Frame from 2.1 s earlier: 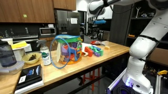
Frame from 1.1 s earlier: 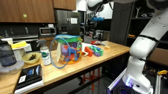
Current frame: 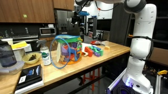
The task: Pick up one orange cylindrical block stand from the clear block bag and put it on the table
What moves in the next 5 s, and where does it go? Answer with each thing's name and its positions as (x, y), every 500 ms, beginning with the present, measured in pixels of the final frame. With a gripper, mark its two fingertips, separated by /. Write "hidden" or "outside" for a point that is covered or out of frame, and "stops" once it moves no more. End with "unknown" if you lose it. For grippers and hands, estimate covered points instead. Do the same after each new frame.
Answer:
gripper: (79, 27)/(74, 27) (71, 27)/(66, 28) (68, 29)/(63, 30) (67, 30)/(62, 31) (67, 30)/(62, 31) (67, 30)/(62, 31) (67, 30)/(62, 31) (67, 30)/(62, 31) (67, 30)/(62, 31) (67, 30)/(62, 31) (67, 32)/(62, 33)

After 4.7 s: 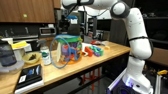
gripper: (67, 31)/(62, 32) (67, 35)/(62, 36) (68, 41)/(64, 43) (69, 47)/(65, 49) (68, 48)/(64, 50) (68, 48)/(64, 50) (70, 46)/(66, 48) (71, 47)/(67, 49) (71, 49)/(67, 51) (72, 48)/(67, 51) (72, 43)/(67, 45)

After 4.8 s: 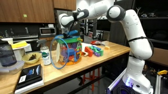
gripper: (72, 45)/(67, 48) (71, 43)/(67, 45) (72, 46)/(68, 49) (74, 47)/(70, 50) (74, 49)/(70, 52) (74, 49)/(70, 53) (73, 50)/(71, 52) (72, 49)/(72, 50) (71, 46)/(70, 47) (68, 42)/(67, 43) (67, 39)/(66, 40)

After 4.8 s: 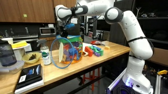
orange block stand: hidden (69, 34) (71, 32) (74, 30) (80, 30) (85, 33) (90, 37) (95, 40) (98, 41) (99, 42) (99, 43)
gripper: (67, 41)/(66, 41) (68, 36)/(67, 37) (71, 32)/(70, 33) (73, 31)/(72, 31) (79, 32)/(78, 32) (84, 34)/(83, 35) (89, 39)/(88, 39) (94, 41)/(93, 42) (97, 42)/(96, 42) (98, 43)/(97, 43) (98, 43)/(97, 44)

